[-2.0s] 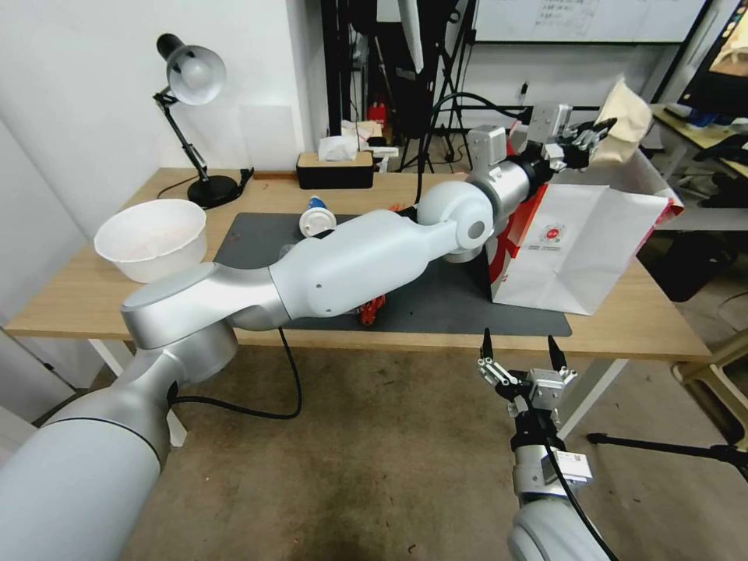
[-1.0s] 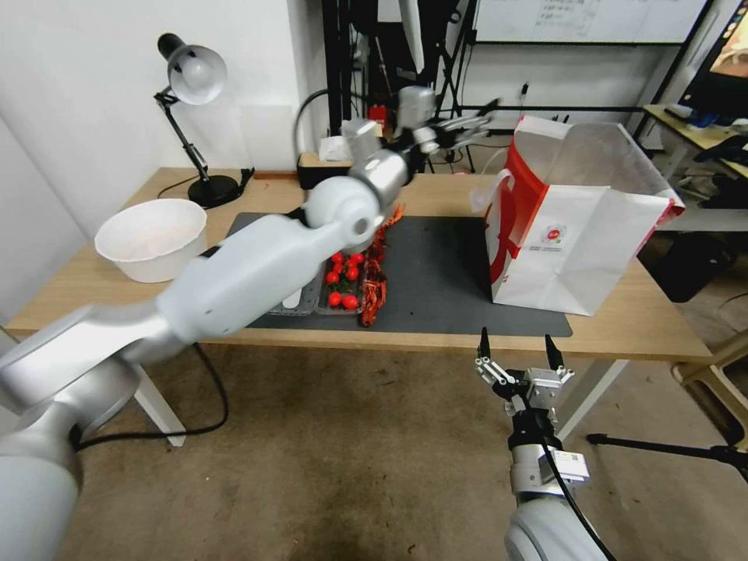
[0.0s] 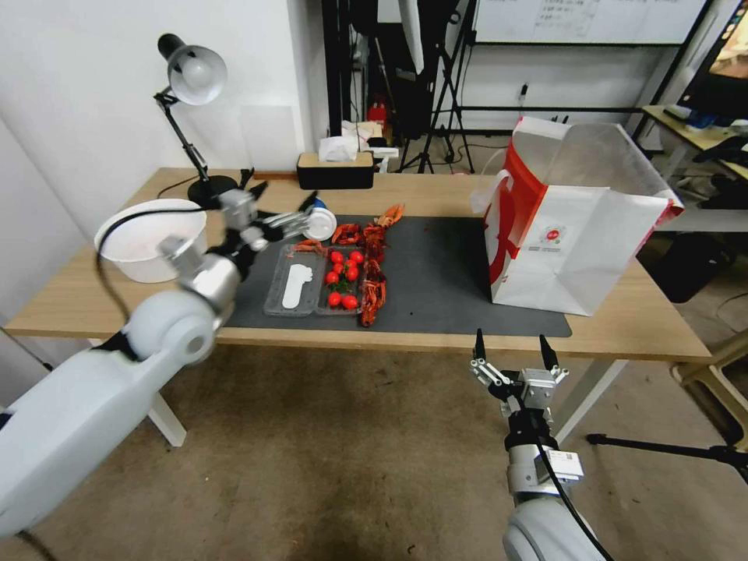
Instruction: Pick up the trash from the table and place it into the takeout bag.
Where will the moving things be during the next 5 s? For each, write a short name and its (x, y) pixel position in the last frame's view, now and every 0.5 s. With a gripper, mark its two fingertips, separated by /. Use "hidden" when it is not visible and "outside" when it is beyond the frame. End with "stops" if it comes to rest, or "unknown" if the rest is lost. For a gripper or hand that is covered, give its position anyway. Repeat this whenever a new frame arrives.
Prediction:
robot's left gripper: (262, 184)/(309, 194) (221, 227)/(272, 235) (176, 270)/(231, 277) (162, 318)/(219, 323) (173, 332)/(229, 337) (200, 305)/(253, 315) (234, 259)/(284, 271) (264, 234)/(308, 236) (280, 221)/(322, 220) (300, 217)/(342, 213) (293, 214)/(334, 213)

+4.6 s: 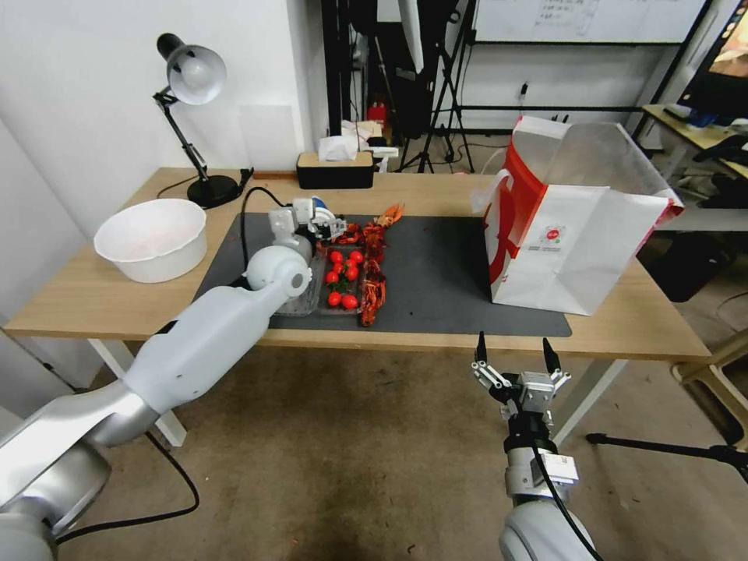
blue paper cup with white lid: (317, 219) (317, 219) (317, 218) (316, 216) (315, 207) (363, 149) (467, 104) (588, 88) (587, 126) (588, 178) hidden
robot's left gripper: (301, 218)/(343, 215) (293, 214)/(334, 213) (294, 216)/(334, 214) (296, 220)/(336, 218) (302, 219)/(328, 218) (306, 197)/(332, 197) (436, 105)/(468, 105) (562, 114)/(601, 119) (556, 136)/(602, 145) (549, 136)/(603, 147) (494, 96)/(548, 98)

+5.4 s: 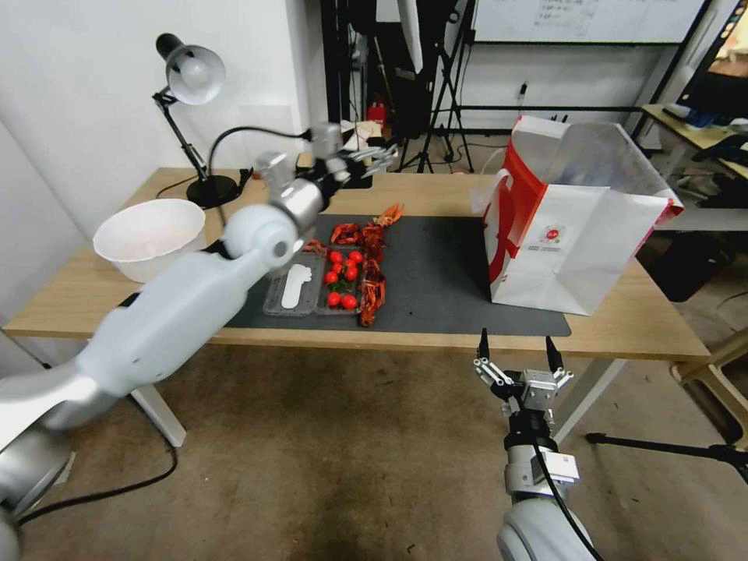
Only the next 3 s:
robot's left gripper: (372, 122)/(418, 126) (279, 153)/(323, 159) (214, 200)/(262, 206) (162, 249)/(215, 253) (155, 308)/(210, 311) (158, 317)/(214, 322) (163, 327)/(217, 333)
robot's right gripper: (547, 336)/(487, 329) (543, 336)/(482, 329) (536, 339)/(476, 334) stops

